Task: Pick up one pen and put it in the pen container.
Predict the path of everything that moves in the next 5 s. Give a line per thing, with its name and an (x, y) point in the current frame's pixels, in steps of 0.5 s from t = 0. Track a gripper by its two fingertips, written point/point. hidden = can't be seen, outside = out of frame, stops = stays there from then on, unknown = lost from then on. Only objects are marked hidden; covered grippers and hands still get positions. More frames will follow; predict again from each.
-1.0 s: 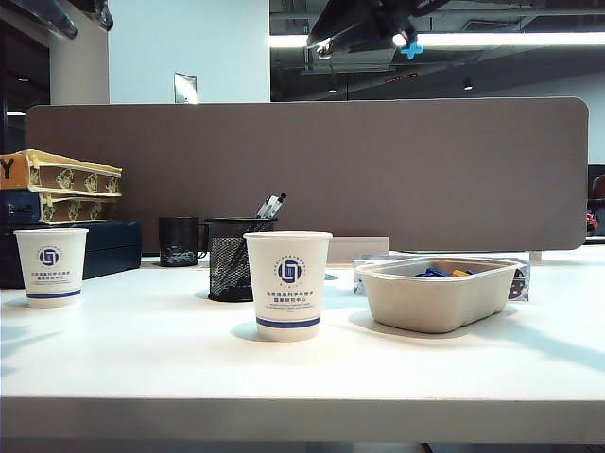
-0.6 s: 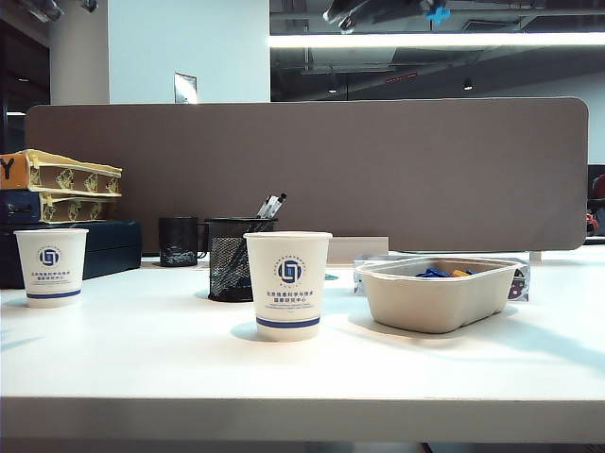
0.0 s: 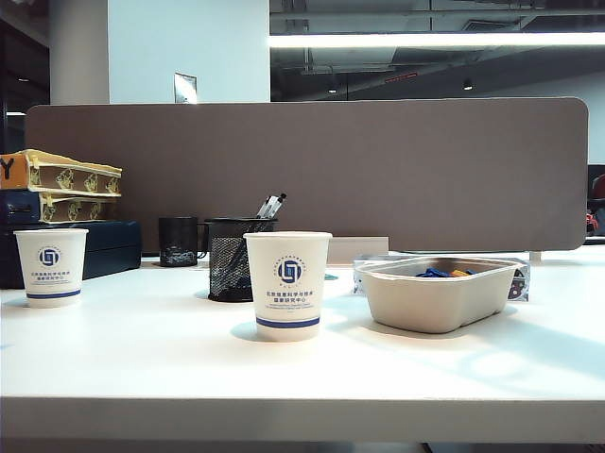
robot's left gripper: outside outside (2, 15)/(36, 5) outside/(24, 1) outside/(9, 31) outside outside/(5, 85) outside/(18, 94) outside outside/(3, 137) outside
robot's right gripper: outside outside outside (545, 26)/(563, 30) (577, 63)/(596, 66) (573, 70)/(591, 72) (570, 126)/(589, 128) (566, 113)/(586, 114) (602, 107)/outside (595, 123)/outside outside

